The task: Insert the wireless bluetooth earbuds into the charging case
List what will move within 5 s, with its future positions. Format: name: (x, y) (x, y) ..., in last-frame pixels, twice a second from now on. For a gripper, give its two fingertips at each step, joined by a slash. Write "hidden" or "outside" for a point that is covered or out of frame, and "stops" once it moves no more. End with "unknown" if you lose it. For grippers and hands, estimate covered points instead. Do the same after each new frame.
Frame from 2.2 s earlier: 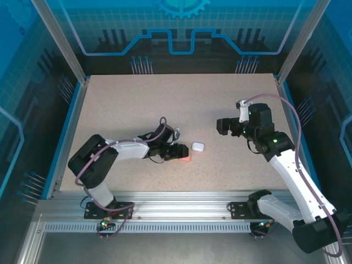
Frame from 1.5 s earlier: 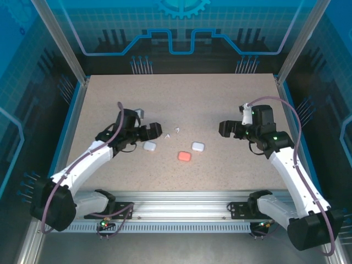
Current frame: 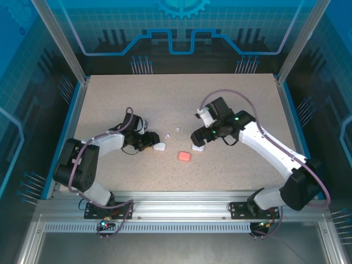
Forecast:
white charging case: (159, 146) (159, 146) hidden hidden hidden hidden hidden (174, 133) stops
robot's left gripper: (151, 146)/(159, 142) (124, 137)/(136, 130) (112, 142)/(125, 132) (112, 142)/(125, 133) (113, 143)/(125, 133) (115, 142)/(127, 133) (125, 139)/(134, 131) (157, 136)/(162, 132) (170, 135)/(174, 132) (174, 135)/(175, 134) (174, 133)/(174, 133)
robot's right gripper: (195, 139)/(210, 130) (166, 144)/(173, 131) (157, 152)/(161, 140) (158, 156)/(160, 144) (160, 154)/(162, 145) (161, 153)/(163, 146) (171, 144)/(173, 137) (177, 138)/(180, 130) (176, 137)/(179, 130) (176, 138)/(178, 131) (184, 132)/(190, 121)

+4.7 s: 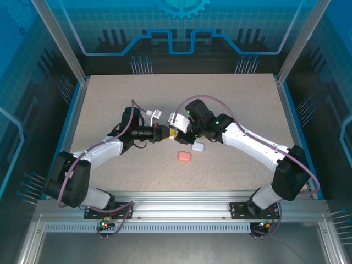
robot's left gripper: (174, 135)/(175, 134) (172, 129)/(173, 129) (175, 128)/(175, 130) (175, 129)/(176, 132) (174, 126)/(177, 135) (175, 129)/(177, 136) (176, 131)/(177, 134) (176, 132)/(176, 135) (176, 131)/(176, 134) (175, 131)/(176, 134) (173, 132)/(174, 134)
robot's right gripper: (176, 137)/(179, 131) (188, 134)/(193, 121) (180, 137)/(180, 128) (180, 135)/(180, 131) (181, 136)/(181, 133) (181, 134)/(181, 132) (180, 133)/(180, 129) (181, 133)/(184, 120) (179, 133)/(182, 122) (183, 125)/(187, 114) (188, 117)/(194, 107)

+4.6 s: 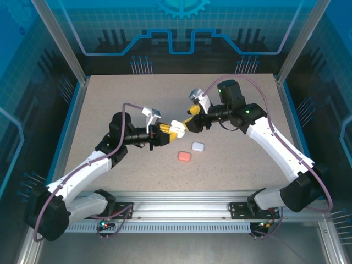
white charging case: (177, 129) (170, 130) (163, 130) (161, 130) (161, 130) (161, 130) (164, 130) (167, 130) (170, 129) stops
white earbud: hidden hidden hidden (177, 130) hidden hidden hidden hidden (184, 125) (180, 127) (175, 130)
robot's left gripper: (175, 132)/(176, 135) (170, 133)/(171, 135) (160, 133)/(162, 137) (159, 134)/(161, 137) (159, 134)/(161, 137) (159, 134)/(161, 137) (159, 134)/(161, 137) (163, 133)/(165, 136) (168, 132)/(170, 135) stops
robot's right gripper: (183, 124)/(188, 113) (188, 115)/(195, 107) (179, 129)/(188, 126) (173, 129)/(181, 126) (173, 132)/(179, 129) (176, 131)/(179, 129) (179, 131)/(181, 129) (193, 118)/(196, 115) (188, 118)/(190, 114) (181, 125)/(182, 121) (179, 128)/(179, 123)

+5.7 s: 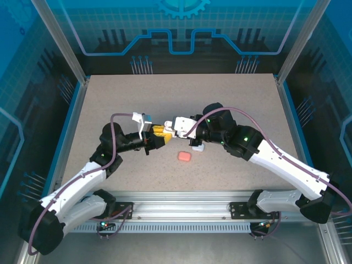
white charging case: (172, 129) (171, 128) (171, 127) (166, 124) (161, 124) (160, 124) (160, 124) (160, 124) (160, 125) (161, 125) (164, 125)
white earbud: (174, 132) (175, 131) (175, 130) (170, 126) (166, 126) (165, 127) (165, 127) (165, 127) (165, 127) (166, 127) (169, 127)
robot's left gripper: (170, 132)/(171, 135) (170, 131)/(171, 135) (170, 130)/(171, 134) (165, 126)/(167, 129) (158, 127)/(160, 130) (158, 127)/(160, 131) (158, 128)/(160, 131) (158, 128)/(160, 131) (158, 128)/(160, 132) (158, 129)/(160, 132) (161, 129)/(163, 132)
robot's right gripper: (177, 130)/(177, 125) (176, 131)/(177, 126) (175, 134)/(177, 125) (189, 117)/(200, 100) (182, 128)/(191, 122) (167, 134)/(174, 130) (165, 136)/(169, 134) (166, 137)/(169, 135) (166, 137)/(168, 136) (171, 135)/(173, 134) (190, 117)/(192, 115)

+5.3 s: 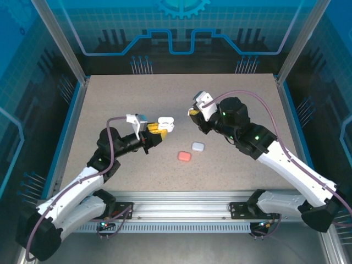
white charging case: (166, 124) (168, 124) (167, 124) (167, 124) (167, 125) (167, 125) (167, 125) (168, 124) (168, 123) (169, 129) (171, 137)
white earbud: (190, 111) (173, 116) (164, 122) (164, 123) (163, 125) (163, 126) (163, 127) (164, 126) (164, 125) hidden hidden
robot's left gripper: (164, 128)/(166, 130) (166, 127)/(168, 130) (166, 127)/(168, 130) (166, 127)/(168, 130) (166, 127)/(167, 130) (166, 128)/(167, 131) (166, 128)/(167, 131) (166, 126)/(168, 129) (167, 126)/(168, 129) (167, 126)/(169, 129) (168, 136)/(170, 137)
robot's right gripper: (192, 111)/(194, 109) (169, 121)/(171, 117) (166, 121)/(168, 118) (165, 122)/(167, 119) (166, 127)/(169, 121) (166, 130)/(172, 117) (182, 120)/(194, 106) (169, 129)/(175, 122) (167, 127)/(172, 119) (172, 126)/(178, 117) (205, 123)/(224, 119)

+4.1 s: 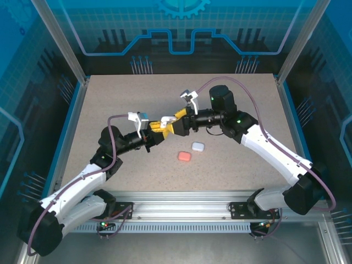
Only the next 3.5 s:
white charging case: (168, 123) (170, 131) (171, 138) (172, 145) stops
robot's left gripper: (167, 126)/(168, 129) (167, 127)/(169, 130) (169, 140)/(171, 140) (171, 146)/(174, 146) (167, 147)/(175, 143) (134, 126)/(151, 123) (110, 128)/(129, 126) (114, 126)/(132, 125)
robot's right gripper: (168, 127)/(172, 119) (175, 124)/(185, 114) (209, 129)/(228, 125) (215, 130)/(235, 128) (221, 130)/(241, 128) (234, 131)/(255, 131) (231, 127)/(250, 126) (226, 124)/(245, 121)

